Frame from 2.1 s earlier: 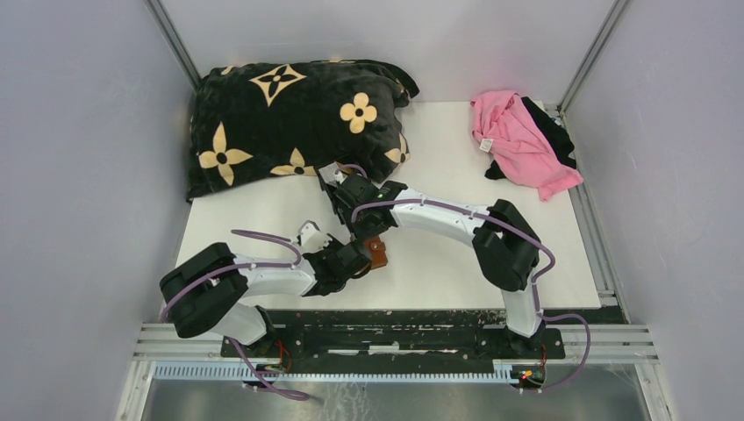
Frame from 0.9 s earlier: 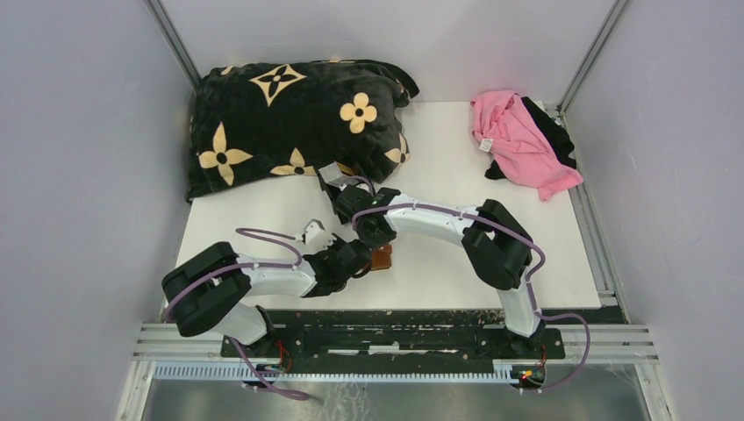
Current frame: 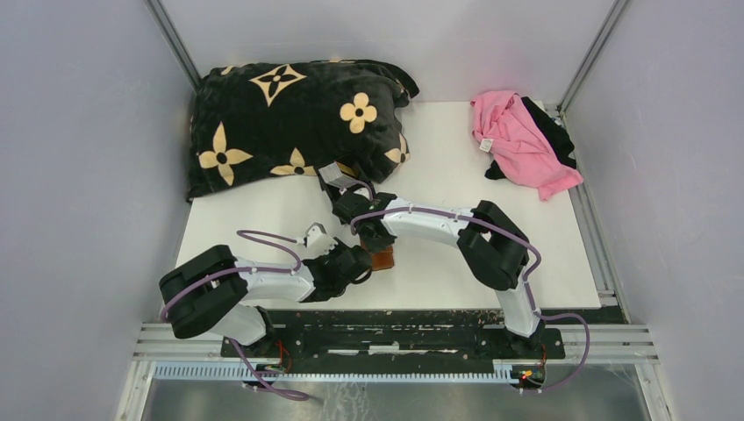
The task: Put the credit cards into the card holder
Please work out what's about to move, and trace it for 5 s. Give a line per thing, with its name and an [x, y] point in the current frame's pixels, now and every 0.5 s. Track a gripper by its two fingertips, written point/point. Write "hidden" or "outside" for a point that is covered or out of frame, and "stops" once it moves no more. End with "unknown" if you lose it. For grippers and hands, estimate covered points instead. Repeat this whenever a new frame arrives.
robot's right gripper: [379, 249]/[384, 246] [379, 248]/[383, 246] [378, 249]/[382, 247] [378, 249]/[381, 247] [378, 249]/[381, 247] [370, 248]/[377, 244] [363, 245]/[371, 241] [367, 229]/[377, 227] [382, 219]/[391, 219] [375, 230]/[383, 231] [380, 227]/[388, 228]

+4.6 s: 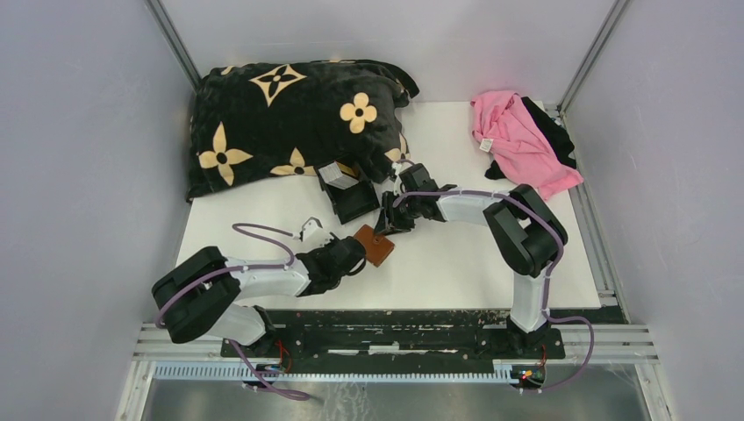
robot's left gripper: [349, 254]/[352, 251] [351, 252]/[353, 250] [353, 251]/[356, 248] [356, 249]/[358, 247] [357, 248]/[359, 246] [357, 247]/[360, 245] stops
robot's right gripper: [376, 232]/[384, 232] [382, 224]/[391, 226] [382, 227]/[391, 229] [382, 233]/[391, 235] [383, 235]/[391, 236] [384, 236]/[393, 238] [387, 237]/[396, 238] stops

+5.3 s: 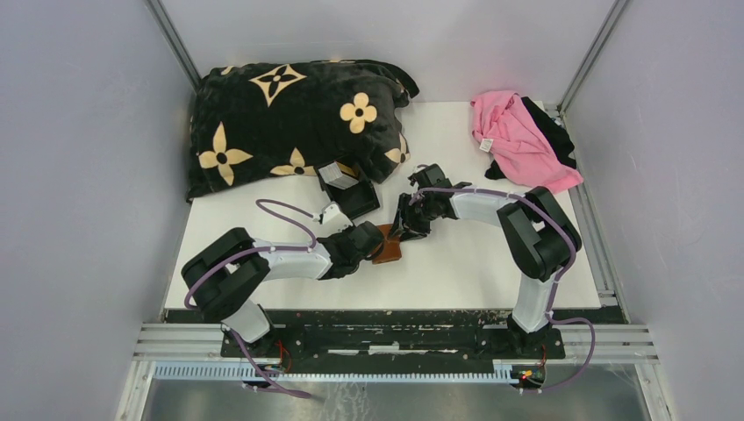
robot's right gripper: [391, 235]/[401, 238] [393, 231]/[403, 236] [392, 233]/[402, 237] [390, 234]/[400, 238] [389, 235]/[399, 240] [388, 237]/[397, 241] [387, 239]/[396, 244] [388, 242]/[397, 248] stops

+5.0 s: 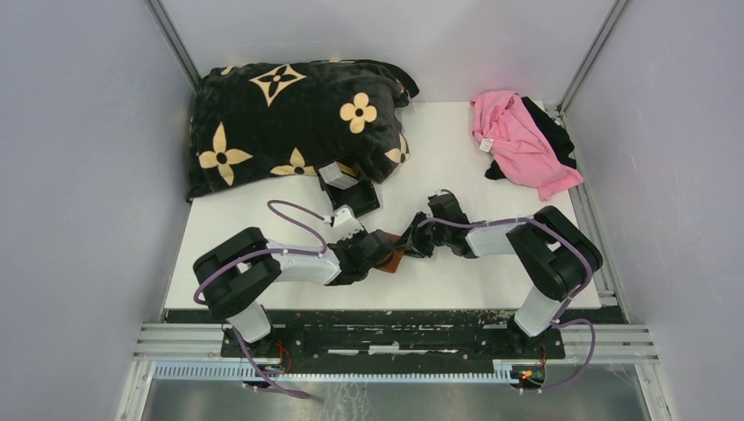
brown leather card holder: [388, 252] [393, 250] [399, 248] stops
robot's right gripper: [392, 249]/[396, 252] [387, 239]/[400, 243] [402, 235]/[421, 237] [416, 238]/[435, 239] [418, 239]/[435, 240] [415, 242]/[431, 242] [411, 243]/[427, 244] [408, 241]/[424, 241] [408, 233]/[424, 234] [414, 251]/[428, 257] [415, 246]/[426, 255]

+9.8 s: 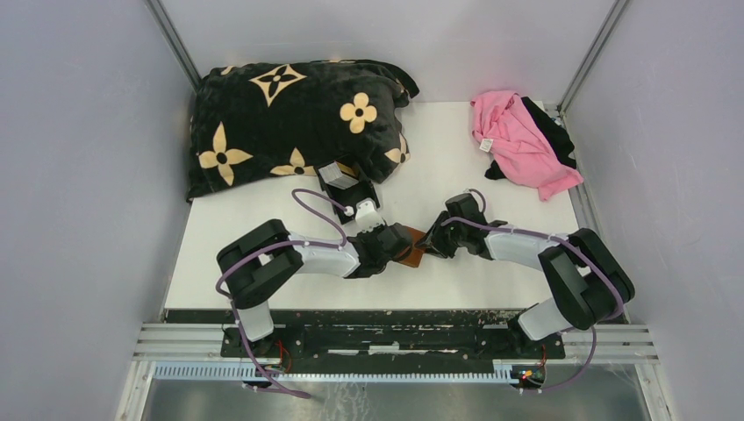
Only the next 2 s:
robot's left gripper: [392, 242]/[393, 241] [391, 241]/[393, 240] [376, 251]/[378, 250] [348, 239]/[354, 237] [310, 218]/[334, 213]
robot's right gripper: [416, 246]/[421, 250] [409, 244]/[423, 251] [415, 245]/[431, 250] [424, 214]/[445, 215] [468, 208]/[503, 213]

